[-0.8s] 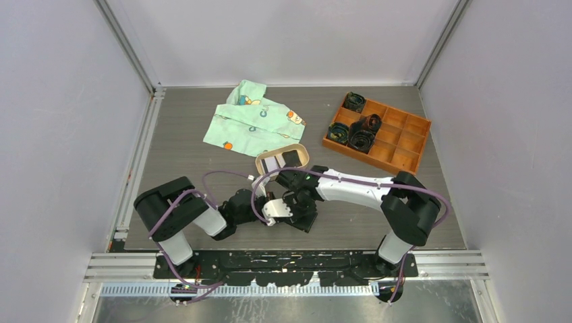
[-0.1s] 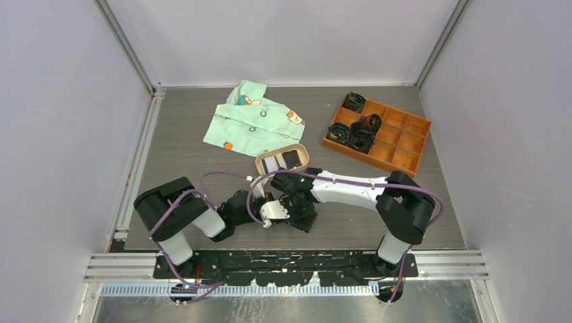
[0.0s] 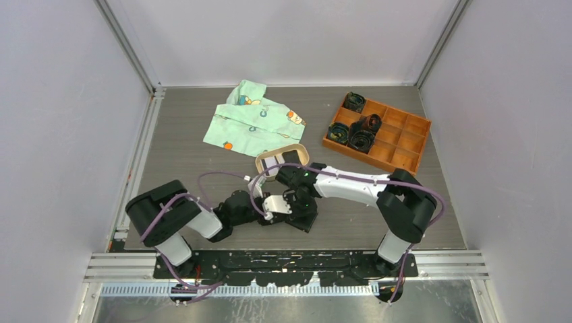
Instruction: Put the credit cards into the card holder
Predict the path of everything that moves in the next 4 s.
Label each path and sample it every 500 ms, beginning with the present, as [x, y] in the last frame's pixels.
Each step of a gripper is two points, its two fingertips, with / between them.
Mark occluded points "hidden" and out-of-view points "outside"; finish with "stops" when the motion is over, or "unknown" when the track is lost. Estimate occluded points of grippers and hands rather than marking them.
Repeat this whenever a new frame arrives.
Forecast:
robot's left gripper: [289, 216]/[291, 215] [272, 201]/[281, 204] [261, 201]/[274, 208] [256, 199]/[273, 209] [237, 166]/[260, 179] [247, 167]/[269, 181] [247, 168]/[269, 182] stops
robot's right gripper: [306, 216]/[304, 211] [316, 196]/[316, 184] [329, 164]/[344, 145] [344, 149]/[359, 142] [364, 123]/[384, 126] [375, 114]/[396, 121] [372, 117]/[393, 122] stops

